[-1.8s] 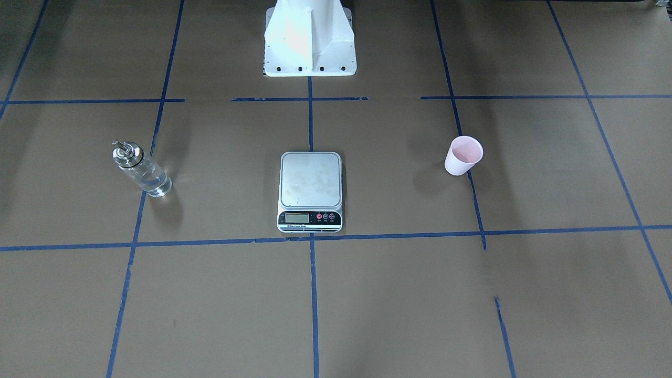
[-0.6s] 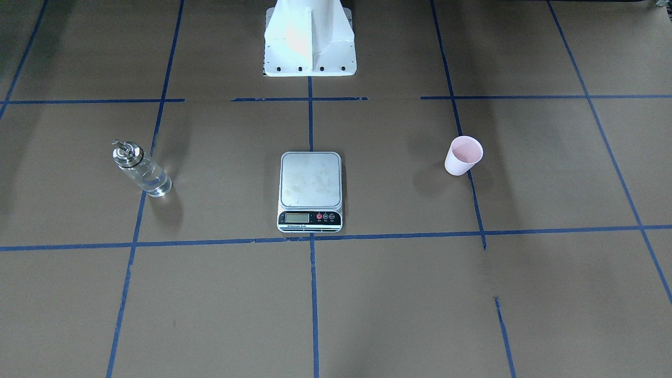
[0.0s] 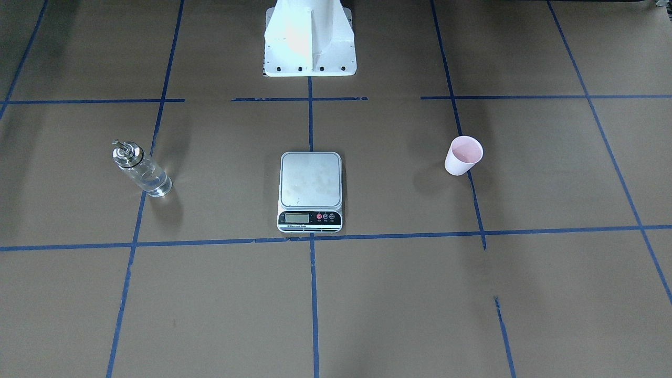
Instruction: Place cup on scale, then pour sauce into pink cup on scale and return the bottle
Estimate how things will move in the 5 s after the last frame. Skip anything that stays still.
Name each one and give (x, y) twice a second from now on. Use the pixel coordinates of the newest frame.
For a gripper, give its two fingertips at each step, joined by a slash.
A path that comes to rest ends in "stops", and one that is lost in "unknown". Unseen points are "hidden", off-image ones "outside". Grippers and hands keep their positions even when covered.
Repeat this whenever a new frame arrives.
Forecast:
robot's left gripper: outside outside outside outside/(644, 146) (607, 155)/(565, 143) (536, 152)/(506, 148) (508, 153)/(488, 152) (495, 156)/(477, 155) (488, 158)/(473, 157) stops

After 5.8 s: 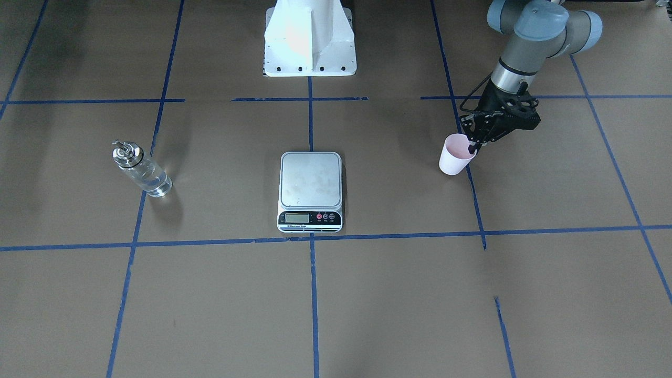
pink cup: (457, 154) (395, 147) (328, 137) (306, 146) (305, 156) (306, 164) (306, 170) stops
robot's left gripper: (472, 157)/(471, 157) (411, 152)/(410, 152) (338, 138)/(336, 138) (318, 150)/(317, 150) (317, 161)/(316, 161) (321, 175)/(319, 175) (327, 177)/(312, 175) (368, 162)/(326, 153) (490, 143)/(444, 127) outside/(653, 137) outside
robot's right gripper: outside outside outside outside outside outside outside outside outside (106, 80)/(69, 96) (173, 91)/(131, 98)

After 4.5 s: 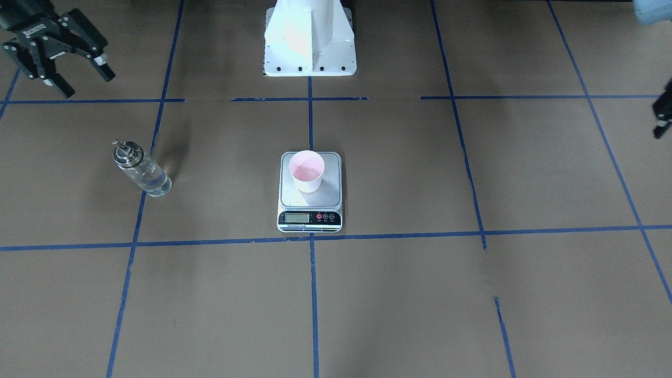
robot's left gripper: outside/(657, 138) outside outside outside outside stops
robot's right gripper: (108, 80)/(71, 96) (173, 92)/(132, 99) (179, 116)/(140, 121) (172, 120)/(134, 126) (171, 121)/(133, 126) (172, 134)/(133, 138) (176, 146)/(138, 148) (175, 151)/(137, 153) (163, 162)/(124, 162) (155, 168)/(114, 167) (155, 169)/(114, 169)

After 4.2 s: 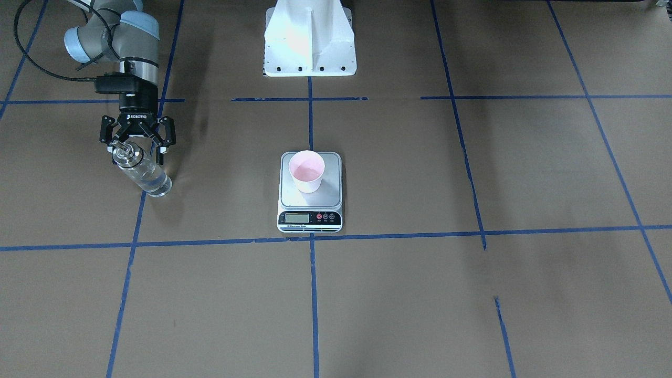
clear glass bottle with metal spout: (144, 171) (145, 171) (145, 171) (146, 171) (144, 169) (157, 165) (173, 161) (189, 158) (194, 158) (200, 158) (208, 158)
robot's right gripper: (159, 165)/(119, 164) (156, 168)/(115, 168) (153, 170)/(112, 169) (153, 173)/(120, 172) (153, 172)/(123, 172) (174, 168)/(141, 167) (194, 168)/(161, 166) (213, 161)/(180, 160) (215, 162)/(183, 161) (229, 164)/(199, 161) (240, 166)/(217, 159)

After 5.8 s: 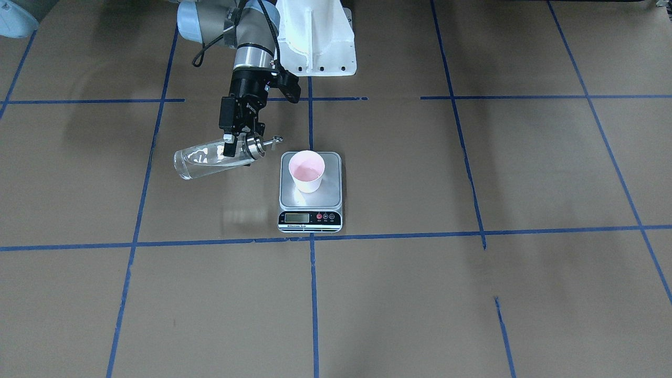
clear glass bottle with metal spout: (220, 158) (226, 158) (227, 163) (226, 172) (228, 169) (229, 167) stops
robot's right gripper: (244, 165)/(230, 157) (251, 167)/(241, 158) (254, 181)/(246, 173) (248, 186)/(241, 177) (249, 182)/(244, 171) (249, 180)/(246, 167) stops

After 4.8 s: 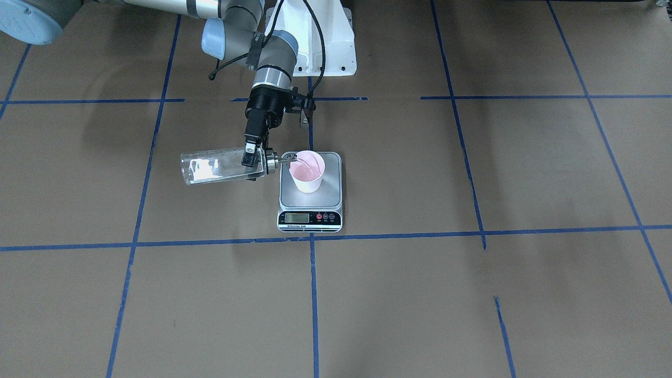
clear glass bottle with metal spout: (230, 165) (234, 163) (241, 156) (248, 146) (256, 137) (243, 140) (225, 146) (204, 148) (184, 151) (171, 157) (157, 163)
robot's right gripper: (250, 179)/(247, 166) (256, 174)/(250, 161) (266, 169)/(252, 158) (276, 157)/(252, 149) (281, 139)/(250, 135) (273, 145)/(241, 142) (243, 153)/(210, 151) (210, 156)/(177, 155) (189, 156)/(157, 157) (175, 168)/(144, 170) (162, 171)/(131, 173)

